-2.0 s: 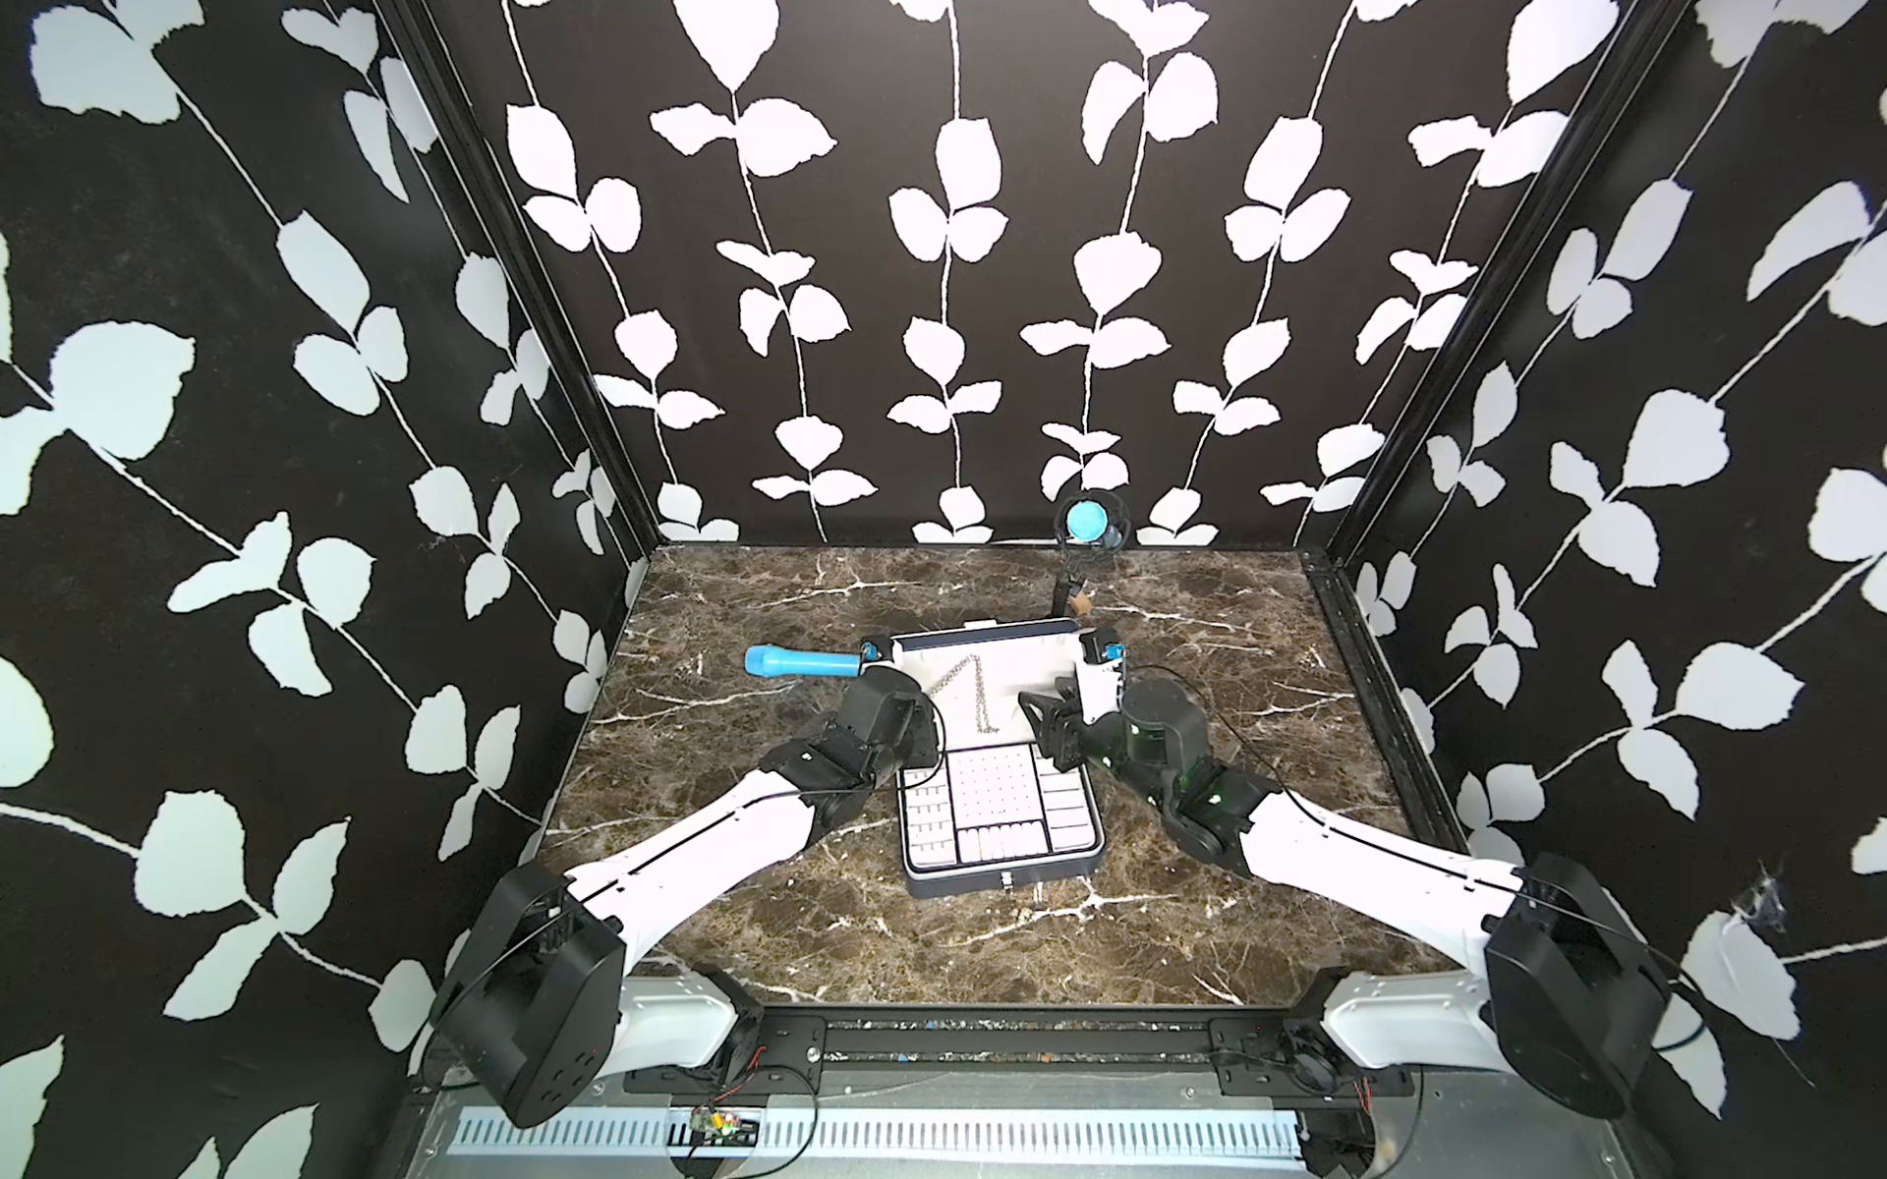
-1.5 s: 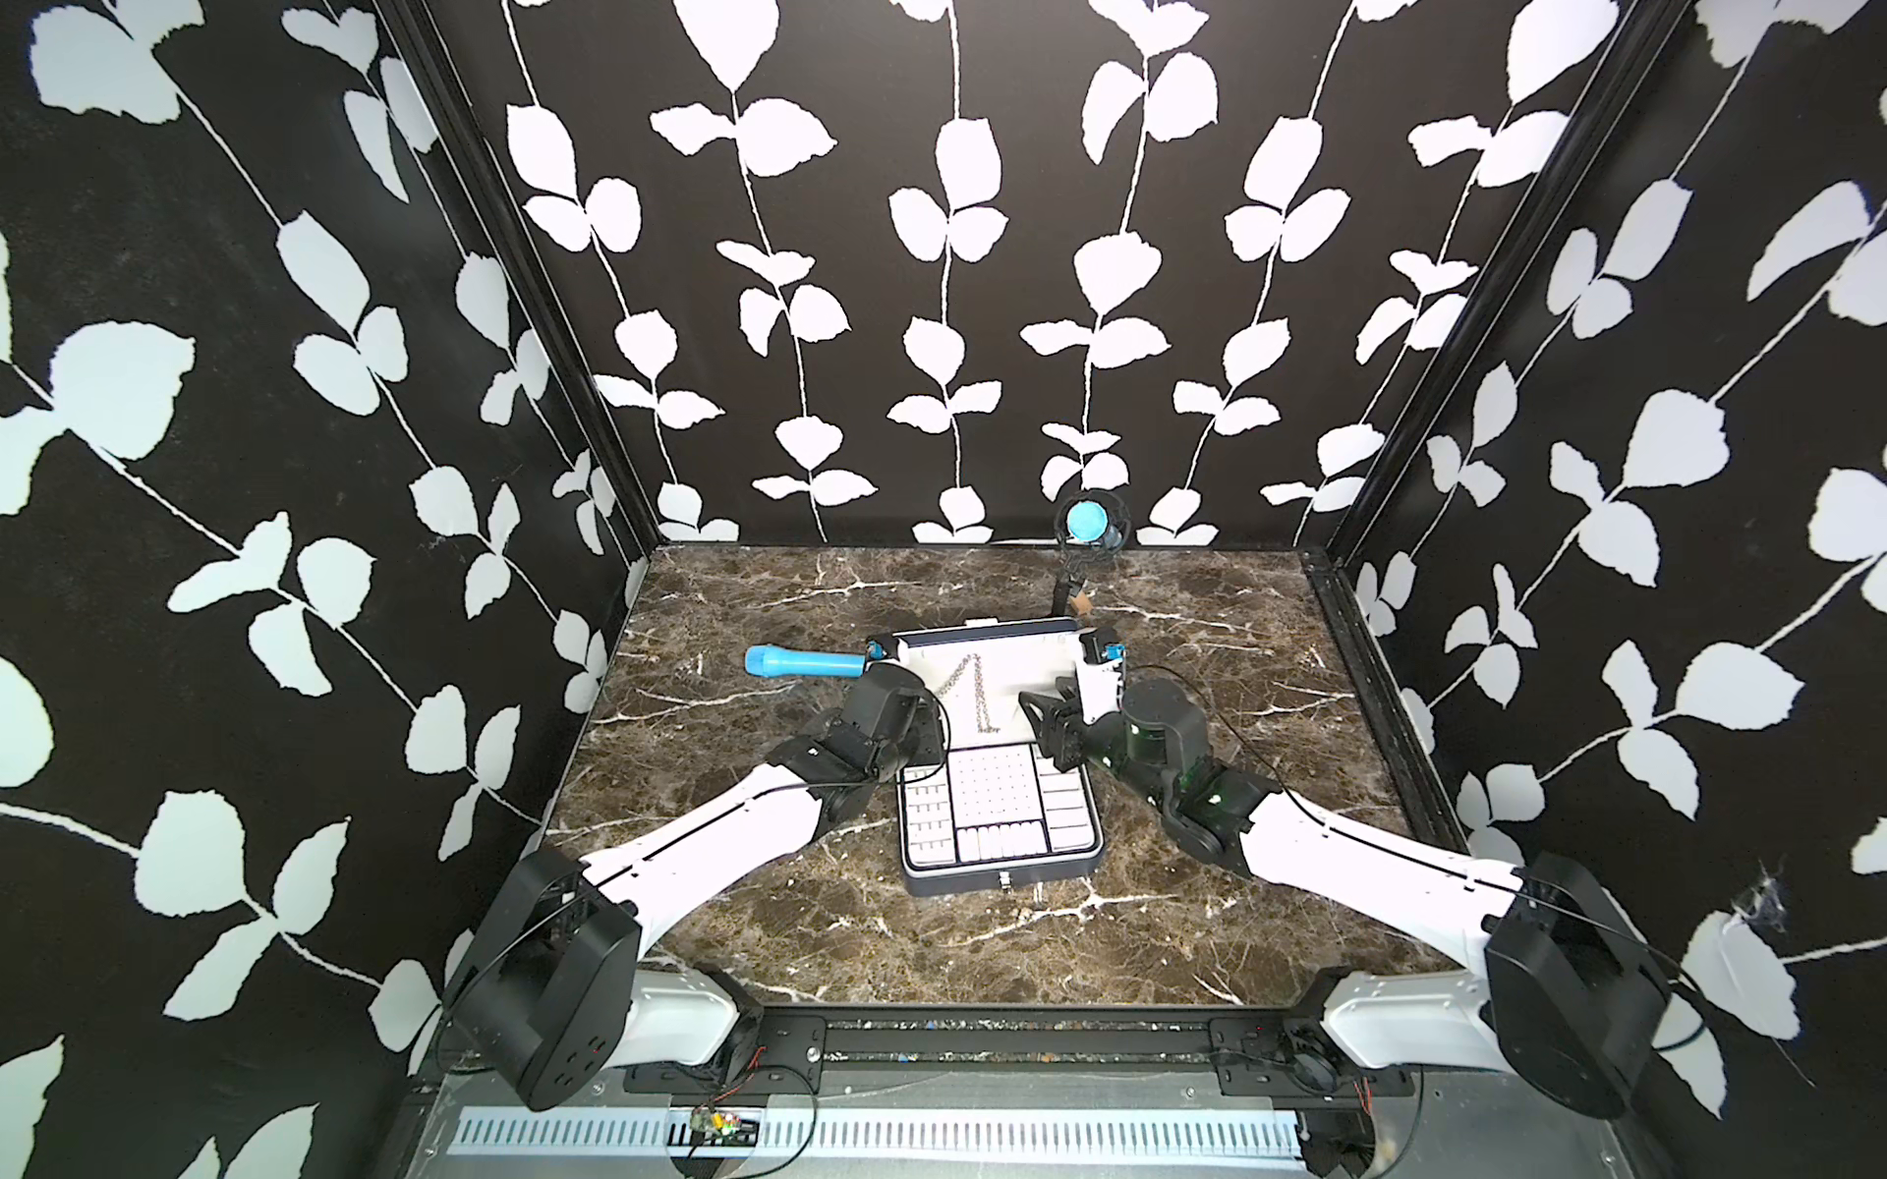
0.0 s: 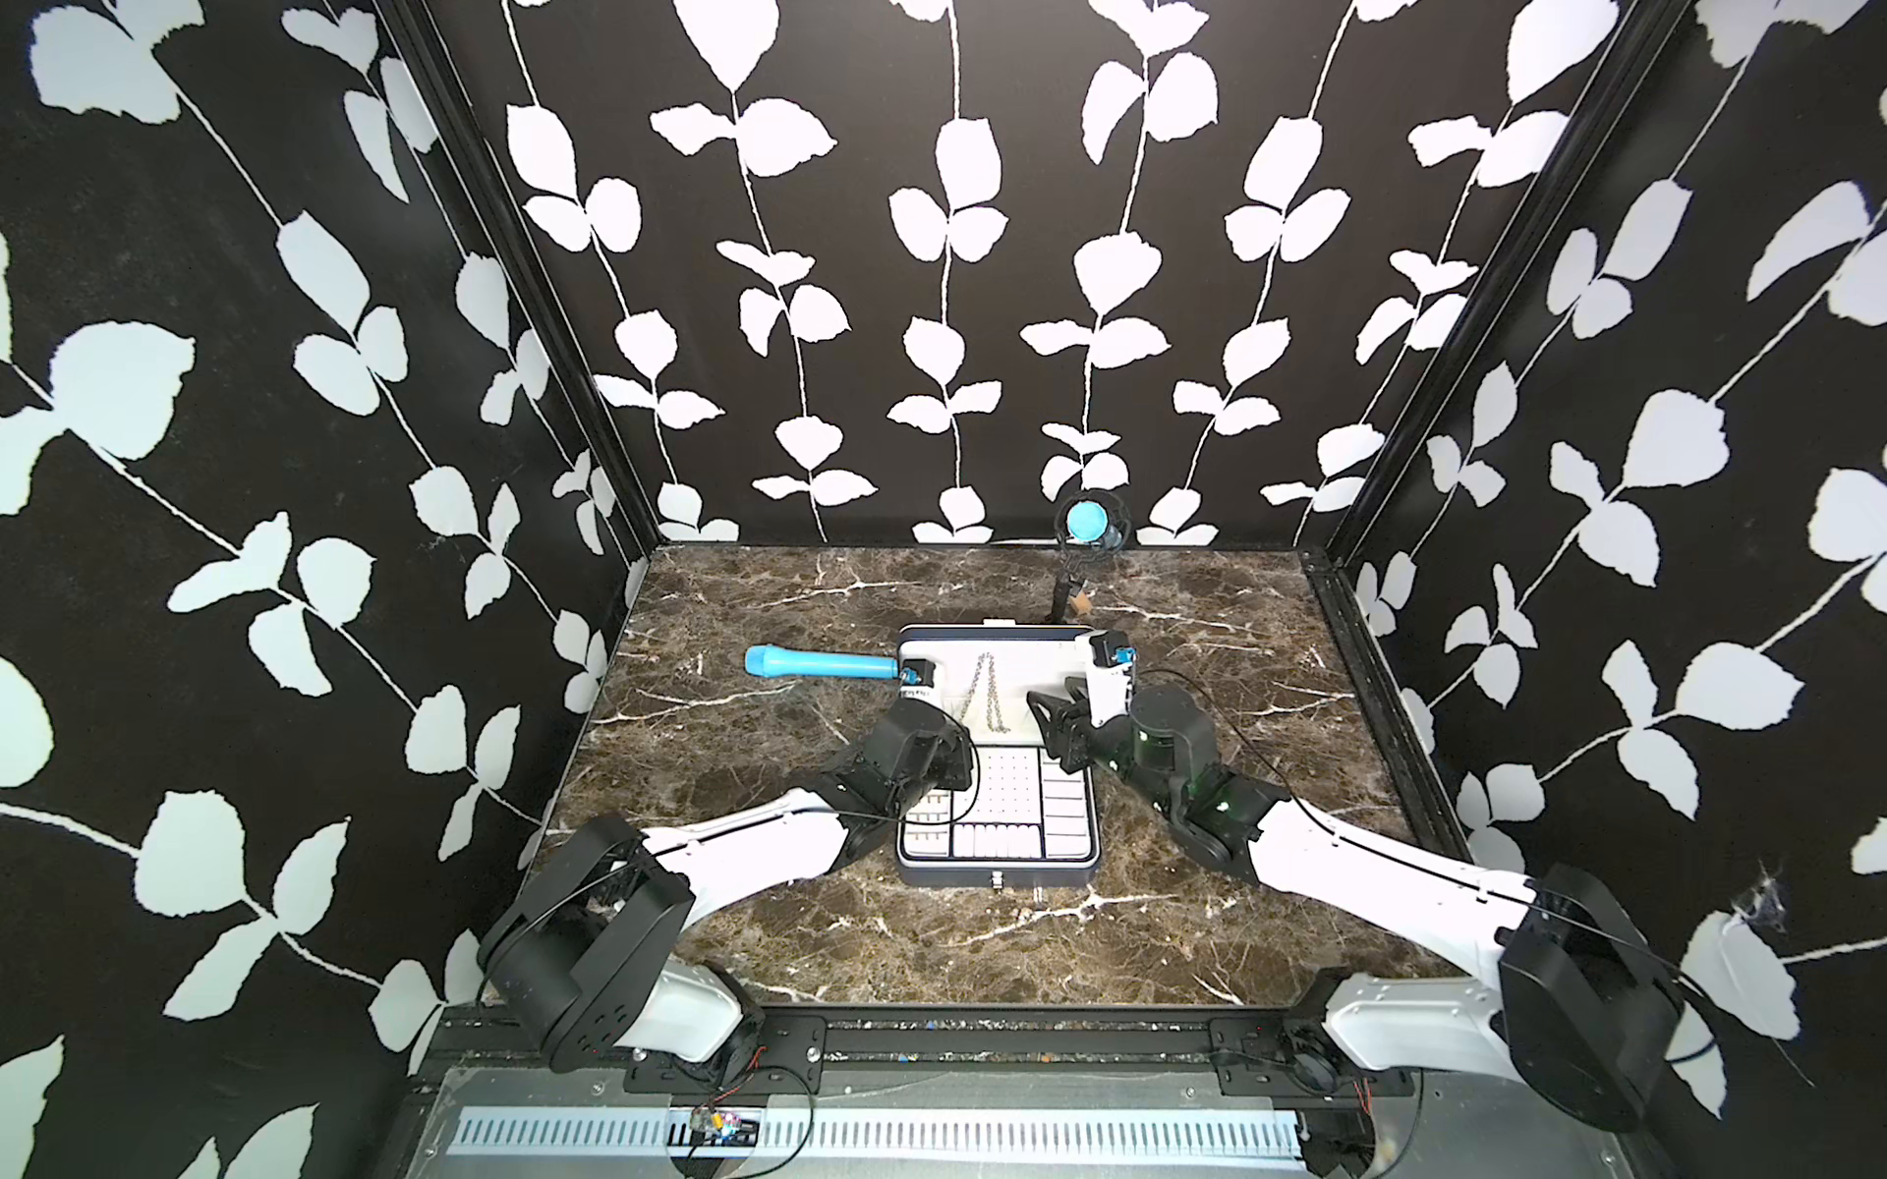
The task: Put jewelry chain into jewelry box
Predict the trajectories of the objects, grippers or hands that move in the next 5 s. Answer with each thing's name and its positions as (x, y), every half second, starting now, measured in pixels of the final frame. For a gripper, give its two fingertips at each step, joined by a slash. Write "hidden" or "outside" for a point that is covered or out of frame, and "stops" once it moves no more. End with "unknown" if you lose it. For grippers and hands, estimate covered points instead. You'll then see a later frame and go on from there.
robot's left gripper: (962, 732)/(963, 732) (963, 737)/(964, 737) (960, 731)/(973, 732) (920, 713)/(955, 716) (867, 764)/(925, 767) (850, 792)/(917, 791) (854, 801)/(918, 800) (855, 812)/(918, 810) stops
robot's right gripper: (1030, 695)/(1064, 682) (1030, 695)/(1065, 682) (1031, 696)/(1066, 683) (1037, 706)/(1080, 677) (1032, 693)/(1052, 633) (1000, 672)/(1004, 608) (989, 678)/(991, 615) (985, 667)/(988, 614) (987, 655)/(988, 622) (987, 647)/(989, 622) (991, 665)/(995, 615)

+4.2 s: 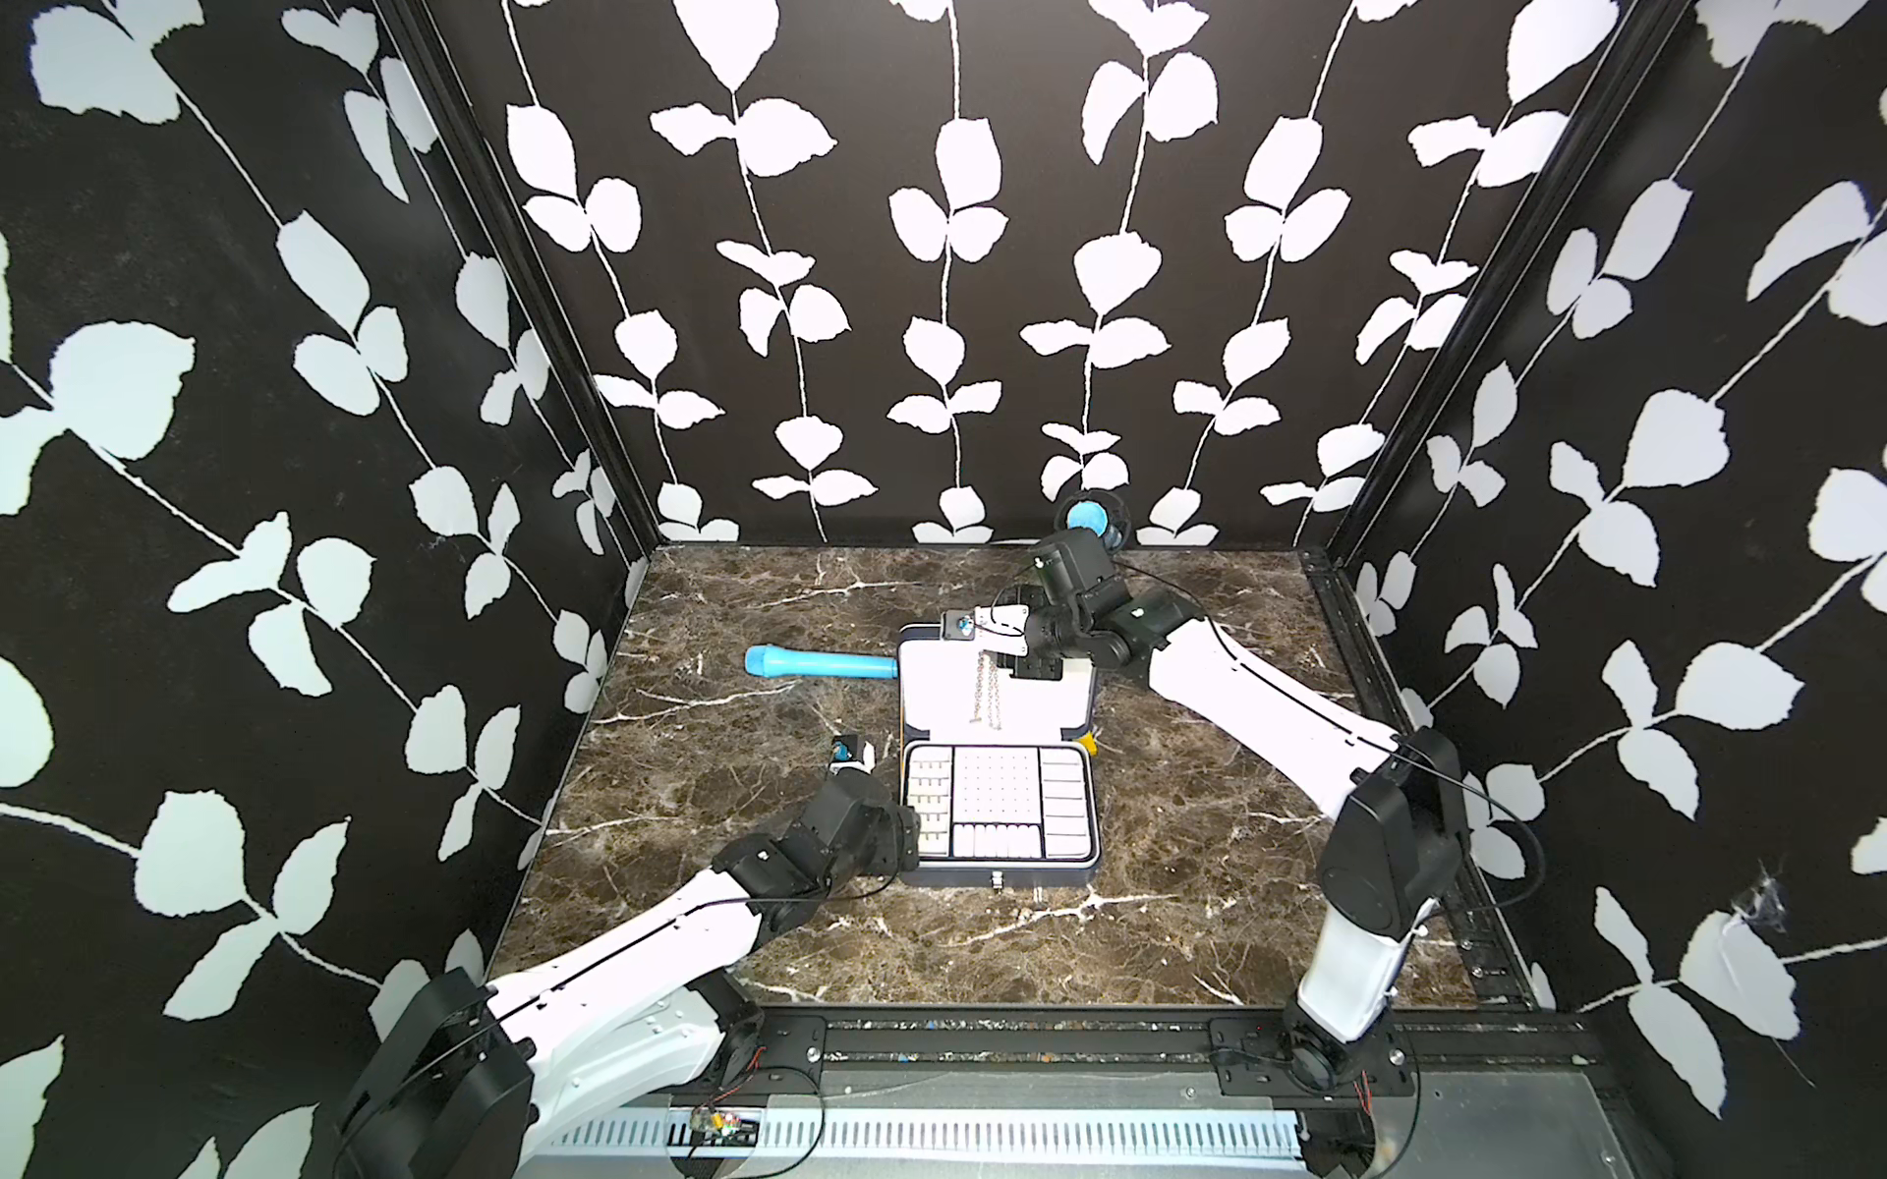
robot's left gripper: (856, 824)/(917, 823) (856, 825)/(917, 824) (856, 825)/(917, 824) (857, 826)/(918, 824) (857, 826)/(918, 824) (857, 826)/(917, 825) (857, 826)/(917, 825) (857, 826)/(917, 824) (857, 825)/(916, 823) (857, 777)/(919, 778) (920, 719)/(981, 729)
robot's right gripper: (987, 651)/(988, 623) (987, 646)/(989, 621) (994, 657)/(1003, 605) (985, 649)/(997, 594) (982, 648)/(995, 595) (981, 651)/(995, 598) (984, 649)/(994, 612) (987, 645)/(992, 624) (985, 658)/(999, 608) (1044, 576)/(1107, 538) (1089, 672)/(1145, 686)

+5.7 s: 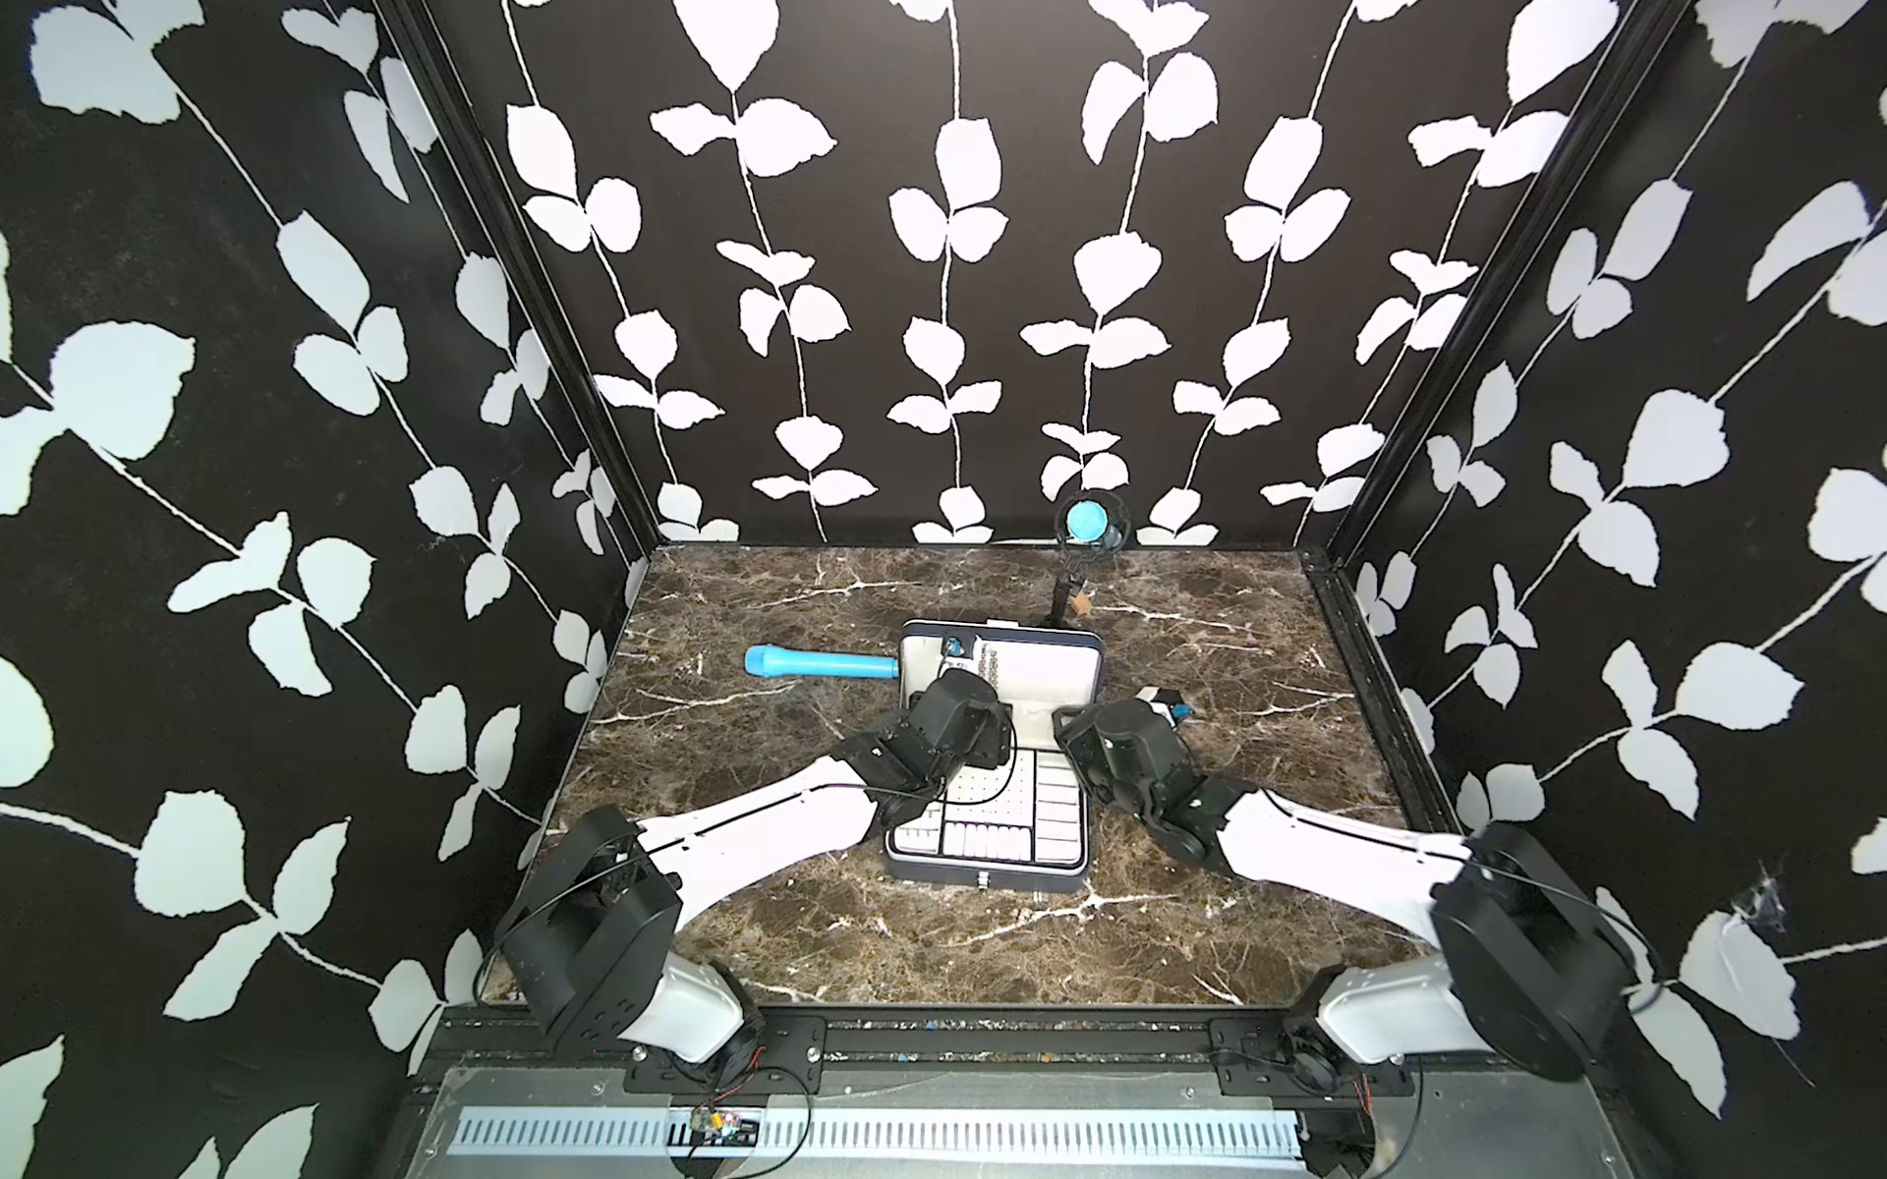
robot's left gripper: (953, 702)/(1007, 710) (952, 701)/(1005, 709) (962, 708)/(1010, 715) (972, 712)/(1006, 716) (982, 703)/(1005, 706) (986, 705)/(1002, 706) (993, 702)/(995, 702) (1001, 689)/(1002, 689) (1004, 666)/(1005, 666) stops
robot's right gripper: (1057, 712)/(1071, 739) (1044, 686)/(1050, 707) stops

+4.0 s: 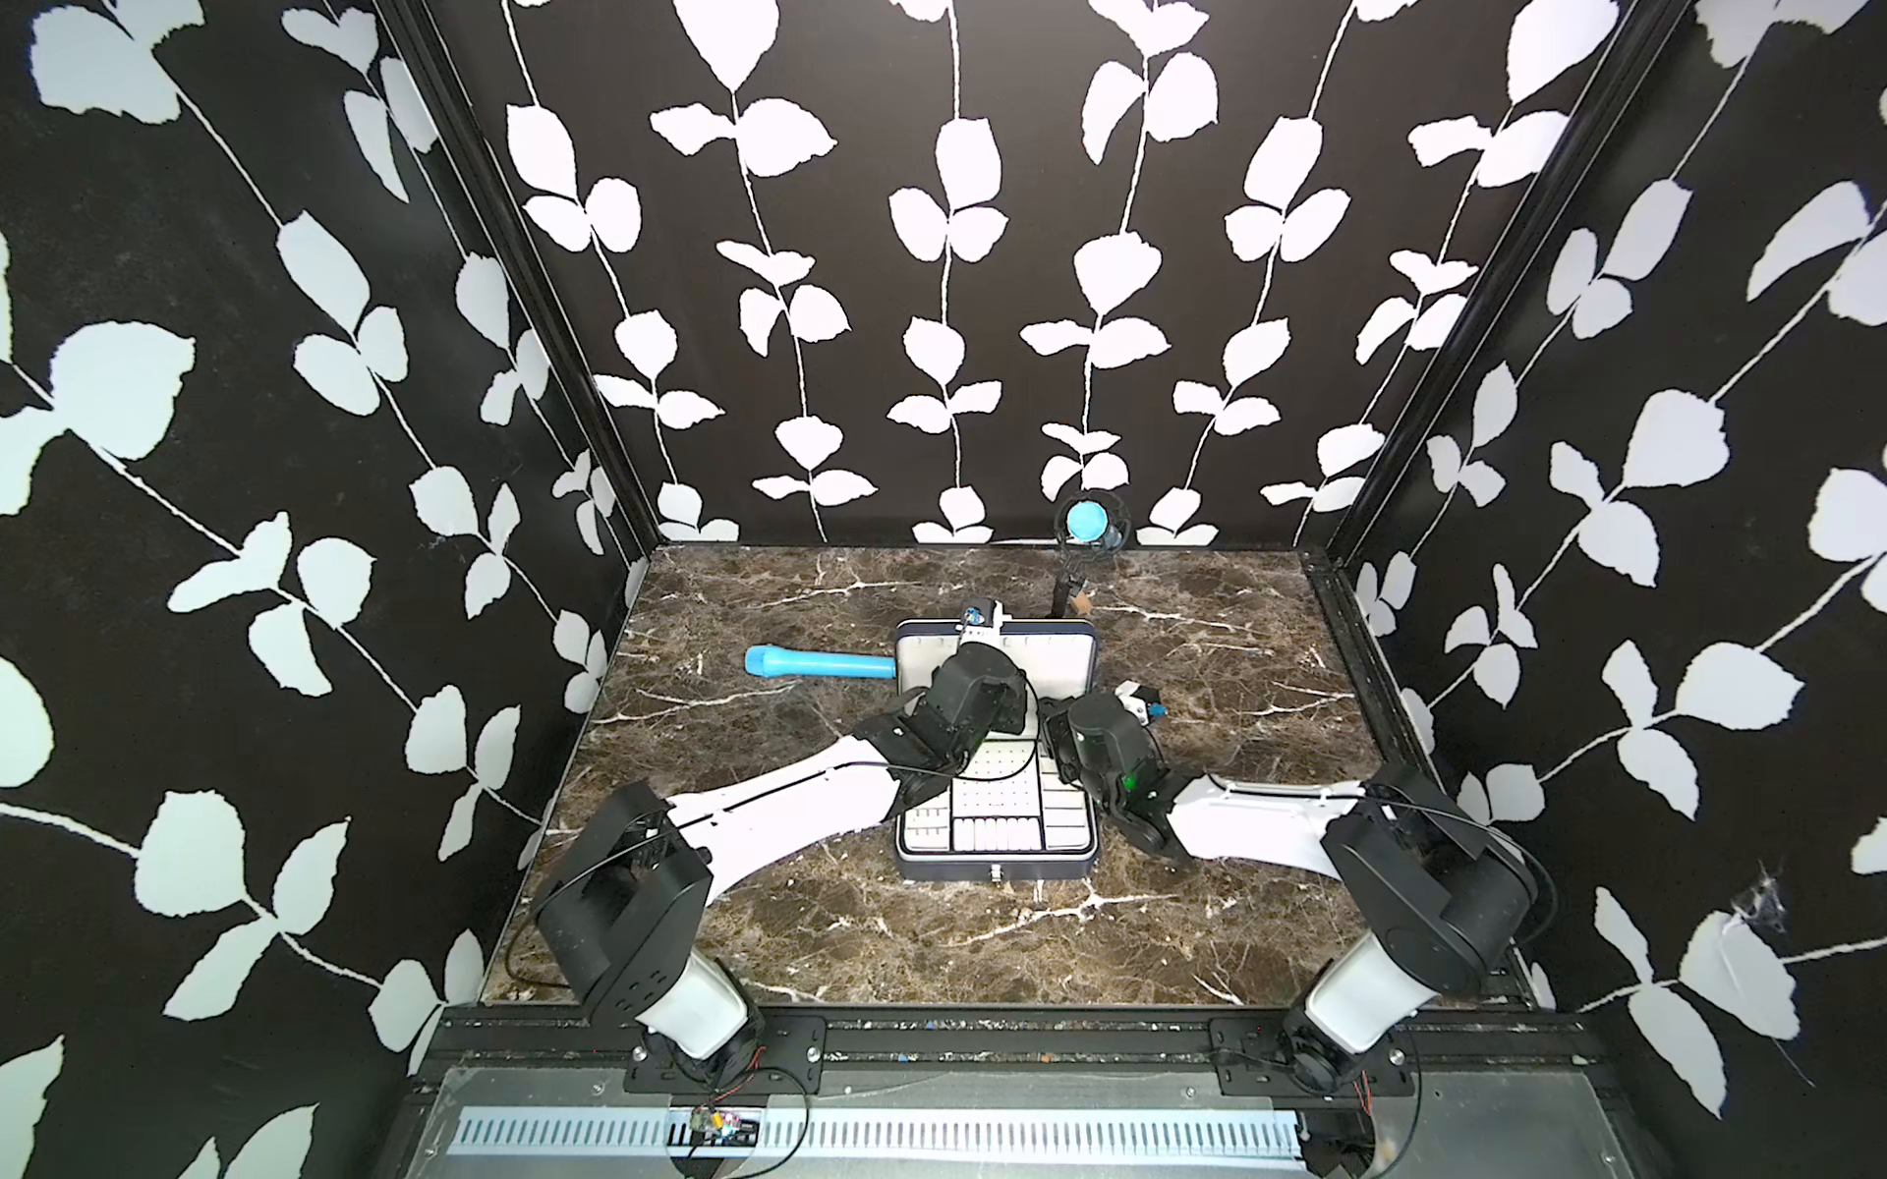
robot's left gripper: (1004, 666)/(1005, 666) (1009, 656)/(1010, 656) (1011, 662)/(1012, 662) (1002, 675)/(1010, 676) (992, 680)/(1013, 683) (980, 666)/(1009, 670) (922, 651)/(957, 653) (869, 700)/(906, 702) (834, 714)/(882, 712) (777, 751)/(858, 736) (726, 707)/(804, 700)
robot's right gripper: (1040, 702)/(1040, 703) (1040, 702)/(1040, 703) (1039, 702)/(1039, 703) (1039, 702)/(1039, 703) (1039, 702)/(1039, 703) (1039, 702)/(1040, 703) (1039, 702)/(1039, 703) (1028, 681)/(1037, 704) (1056, 668)/(1074, 697) (1065, 666)/(1116, 700) (1188, 644)/(1272, 651)

